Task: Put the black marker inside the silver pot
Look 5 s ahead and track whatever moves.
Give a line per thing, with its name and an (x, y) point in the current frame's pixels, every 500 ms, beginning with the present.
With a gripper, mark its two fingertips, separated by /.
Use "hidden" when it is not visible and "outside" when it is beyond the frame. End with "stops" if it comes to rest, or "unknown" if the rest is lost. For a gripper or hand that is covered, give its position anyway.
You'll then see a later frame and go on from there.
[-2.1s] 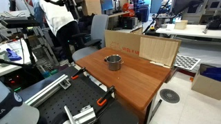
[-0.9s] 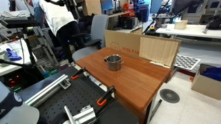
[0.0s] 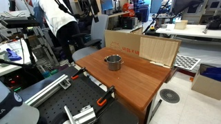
black marker: (112, 58) (112, 58) (112, 58) (112, 58) (112, 58) (112, 58) (112, 58) (112, 58) (112, 57) (112, 55) (112, 51)
gripper: (97, 21)/(89, 19) (103, 29)/(96, 26) (111, 37)/(104, 32) (115, 47)/(109, 42) (116, 53)/(111, 48) (118, 57)/(113, 53) (117, 58)/(112, 54) (117, 58)/(114, 56) (117, 58)/(116, 57) (117, 54)/(116, 54) (117, 47)/(116, 46)

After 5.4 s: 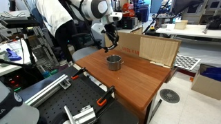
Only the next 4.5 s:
black marker: (112, 48) (112, 48) (114, 48) (116, 51) (118, 54) (117, 58) (115, 60) stops
gripper: (116, 46)/(115, 45) (117, 44)/(115, 43) (119, 46)/(117, 45) (120, 49)/(118, 48) (123, 51)/(121, 50) (123, 54)/(121, 53) (123, 56)/(117, 52) (117, 54)/(111, 49) (106, 45)/(102, 40) (106, 45)/(101, 40)

